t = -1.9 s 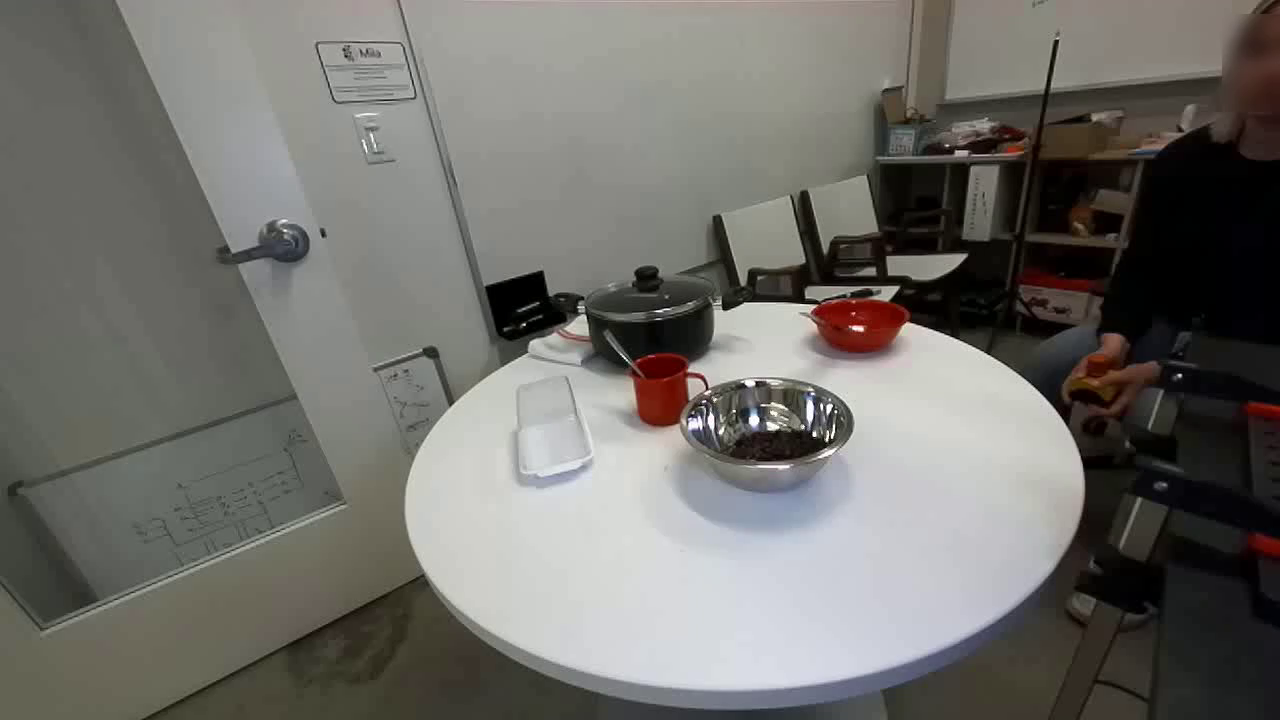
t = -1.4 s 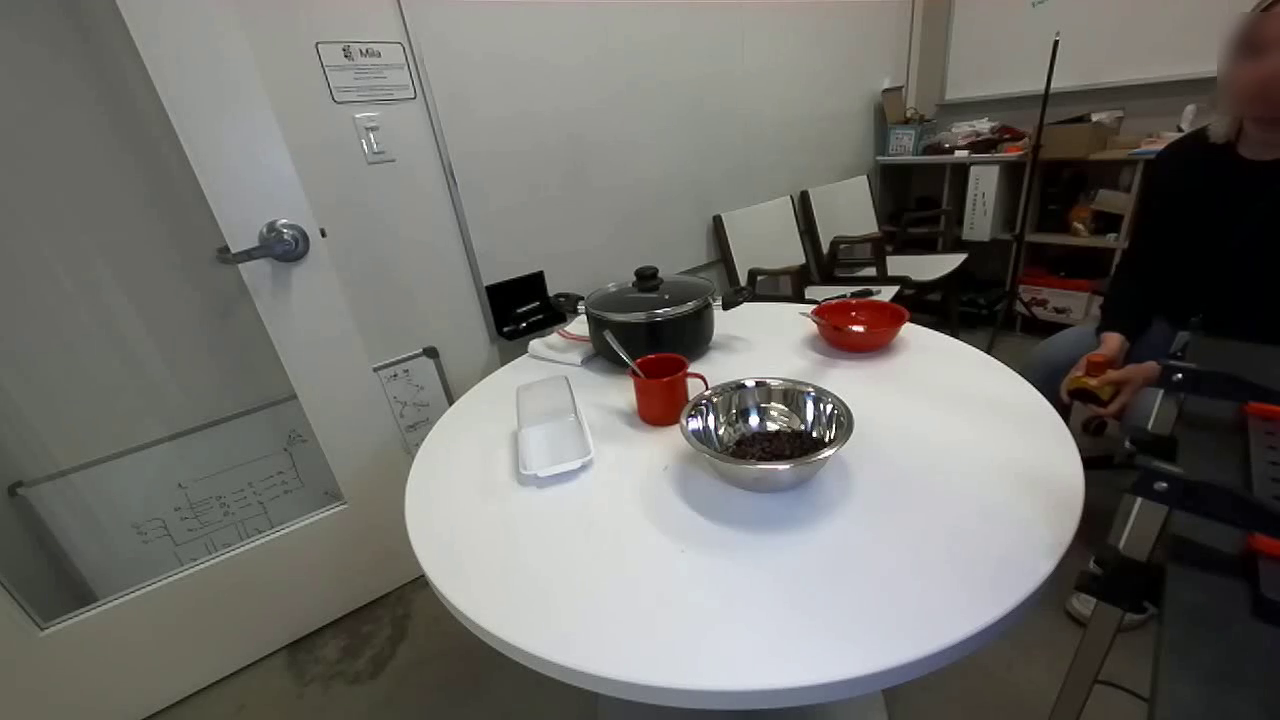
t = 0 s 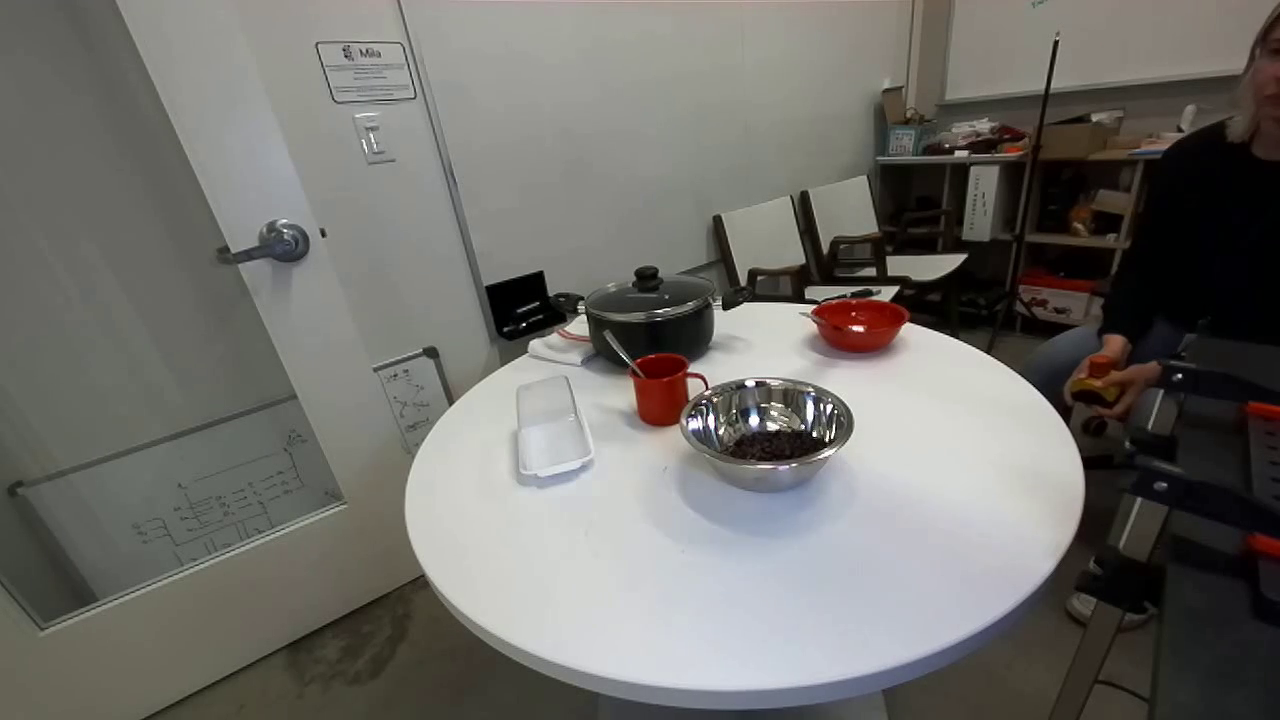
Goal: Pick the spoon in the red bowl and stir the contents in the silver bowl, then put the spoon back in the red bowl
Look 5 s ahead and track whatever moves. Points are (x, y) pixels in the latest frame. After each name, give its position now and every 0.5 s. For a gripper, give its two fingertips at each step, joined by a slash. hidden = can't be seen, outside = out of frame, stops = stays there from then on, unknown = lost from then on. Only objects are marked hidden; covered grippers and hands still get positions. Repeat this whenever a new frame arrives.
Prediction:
gripper: outside (880, 66)/(796, 87) (895, 119)/(819, 167) (853, 144)/(801, 205) (833, 163)/(789, 223) (826, 177)/(785, 238) (802, 238)/(775, 297) (780, 255)/(765, 310) (803, 248)/(790, 307) (808, 273)/(790, 330) (807, 276)/(789, 330)

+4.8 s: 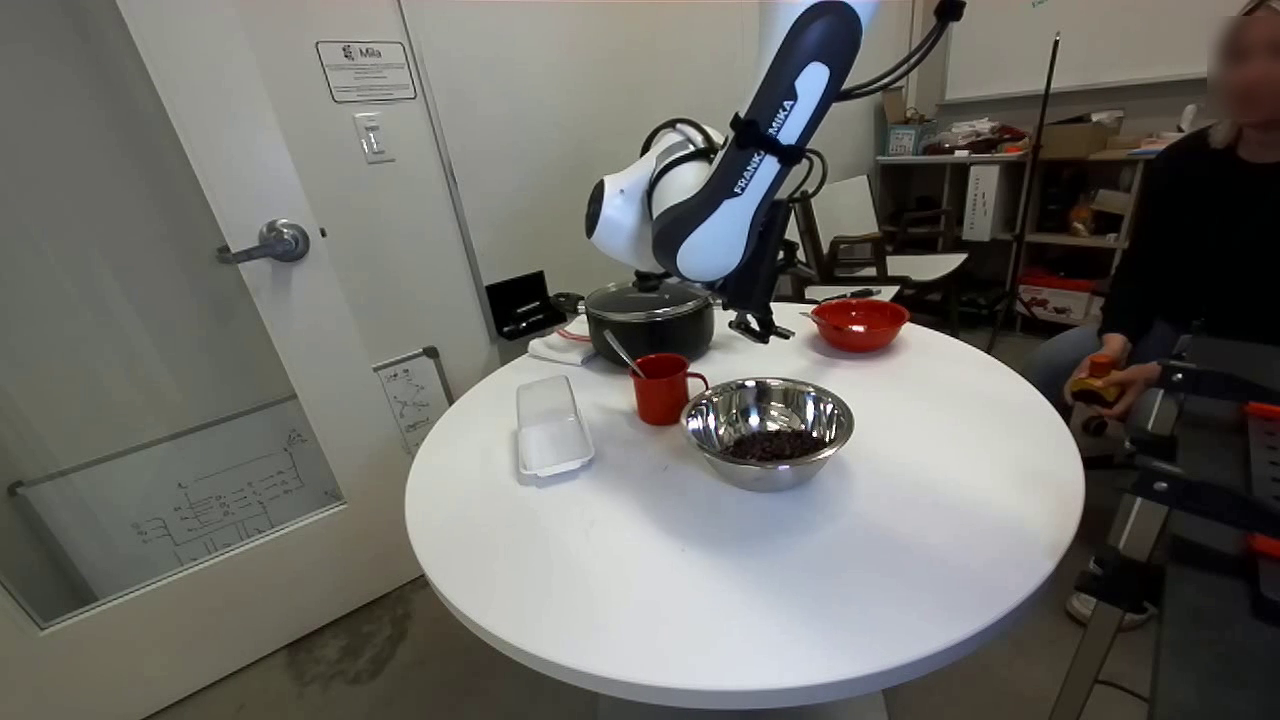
large metal spoon: (836, 324) (836, 324) (836, 324) (836, 324) (836, 324) (836, 324) (835, 322) (833, 317) (831, 313) (804, 293) (772, 271)
gripper: (808, 275)/(791, 331) (808, 278)/(790, 332) (817, 281)/(799, 335) (821, 282)/(802, 336) (822, 290)/(804, 343) (824, 298)/(812, 332) (822, 312)/(821, 315) (824, 312)/(823, 314) (812, 303)/(811, 304) (783, 275)/(783, 276) (754, 246)/(753, 248)

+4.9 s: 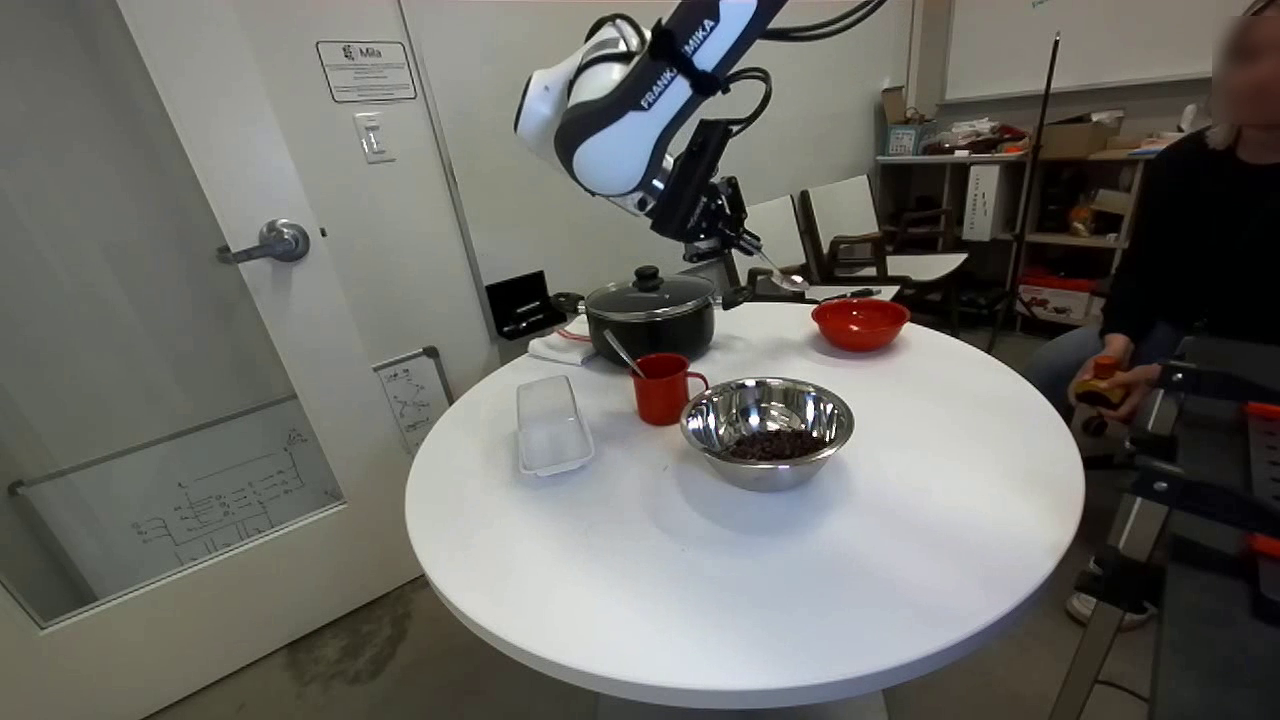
large metal spoon: (774, 270) (758, 274) (742, 278) (735, 279) (734, 278) (736, 288) (743, 295) (751, 303) (769, 311) (787, 319) (770, 332)
gripper: (758, 246)/(757, 248) (733, 237)/(732, 238) (742, 234)/(741, 235) (744, 222)/(742, 223) (749, 211)/(748, 211) (758, 212)/(758, 212) (765, 214)/(764, 214) (775, 218)/(774, 218) (800, 211)/(799, 211) (804, 223)/(802, 223) (776, 252)/(775, 252)

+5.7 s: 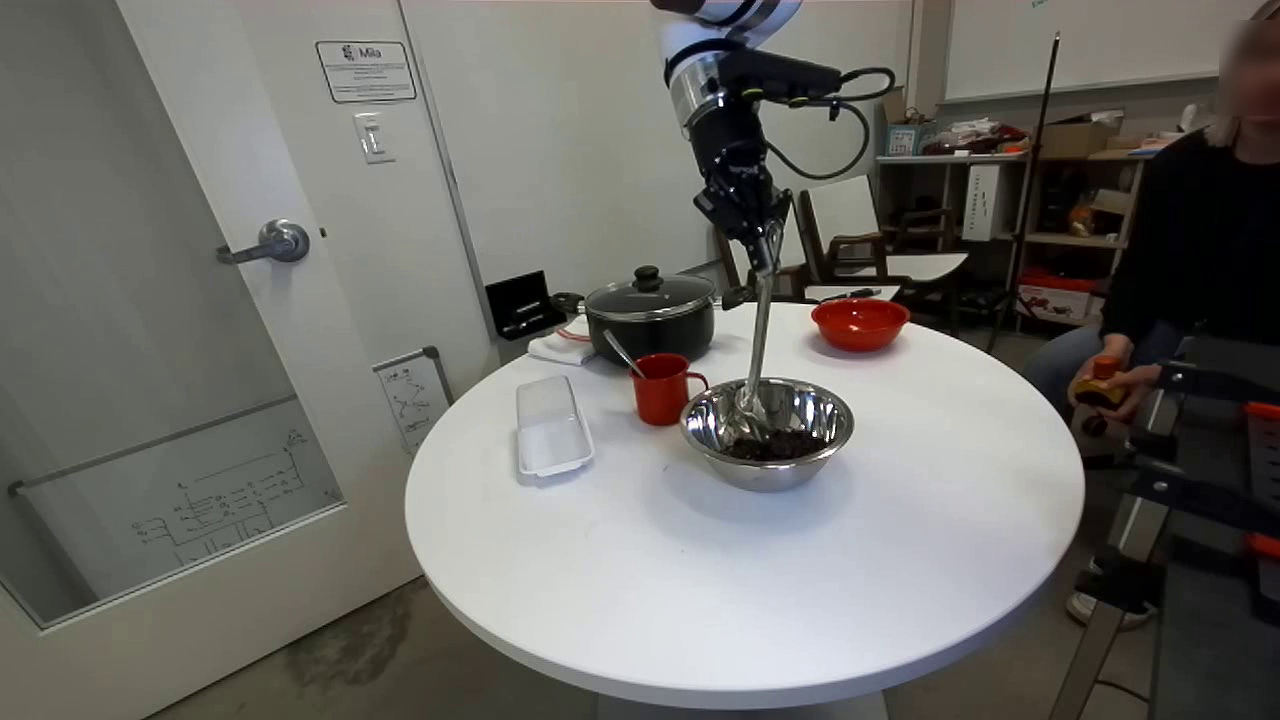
large metal spoon: (758, 338) (755, 340) (776, 346) (788, 347) (788, 348) (766, 352) (768, 356) (789, 351) (798, 348) (813, 356) (838, 360)
silver bowl with dark beans: (766, 432) (766, 432) (766, 432) (772, 431) (776, 430) (776, 430) (774, 432) (795, 426) (808, 422) (812, 426) (827, 433)
gripper: (773, 277)/(771, 277) (770, 281)/(768, 282) (784, 288)/(782, 288) (798, 284)/(796, 285) (791, 290)/(789, 291) (776, 295)/(774, 296) (780, 297)/(779, 297) (810, 287)/(808, 288) (799, 290)/(797, 291) (797, 288)/(796, 288) (847, 287)/(846, 288)

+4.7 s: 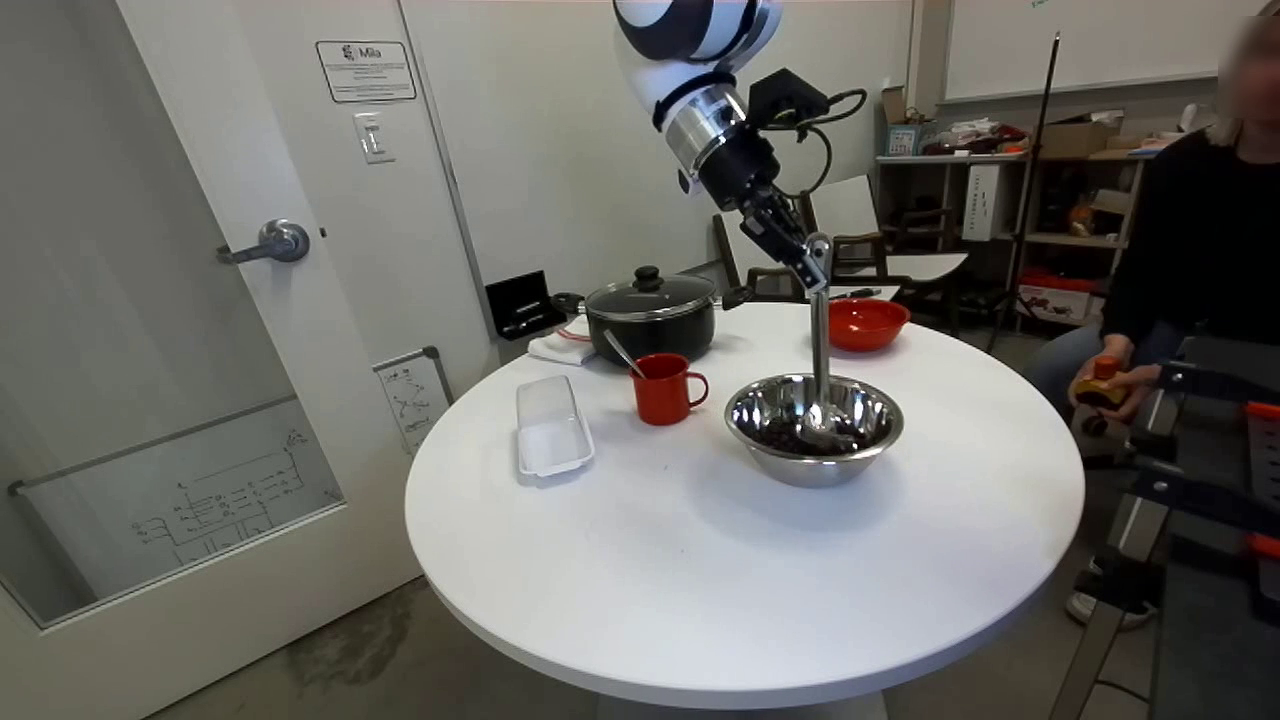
large metal spoon: (820, 360) (850, 360) (828, 354) (819, 354) (837, 356) (812, 347) (824, 357) (846, 360) (829, 353) stops
silver bowl with dark beans: (814, 428) (836, 436) (842, 436) stops

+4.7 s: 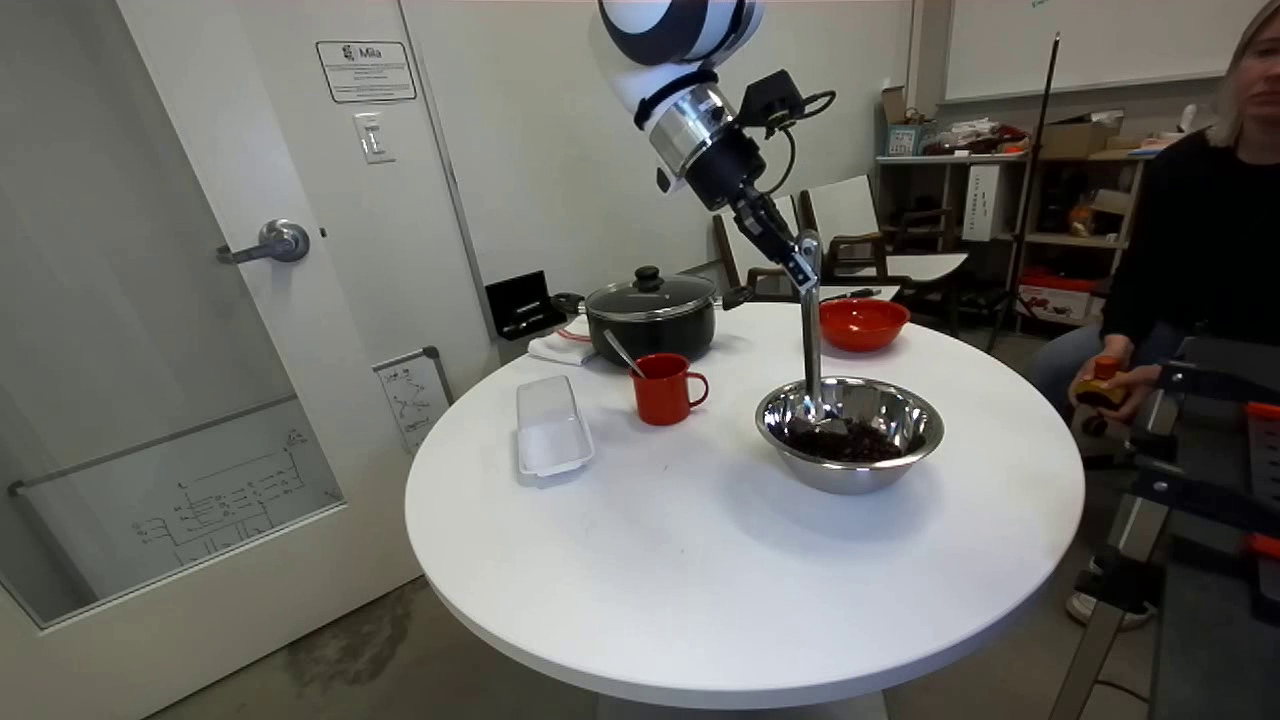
large metal spoon: (812, 348) (827, 352) (825, 302) (821, 249) (819, 212) (822, 222) (826, 231) (836, 224) (839, 233) (837, 255) (841, 268)
gripper: (812, 286)/(811, 286) (825, 286)/(825, 286) (811, 282)/(811, 283) (810, 224)/(809, 225) (824, 88)/(824, 89) (787, 157)/(786, 158) (815, 192)/(813, 194) (831, 172)/(829, 174) (838, 191)/(837, 192) (828, 220)/(827, 221) (837, 231)/(835, 233)

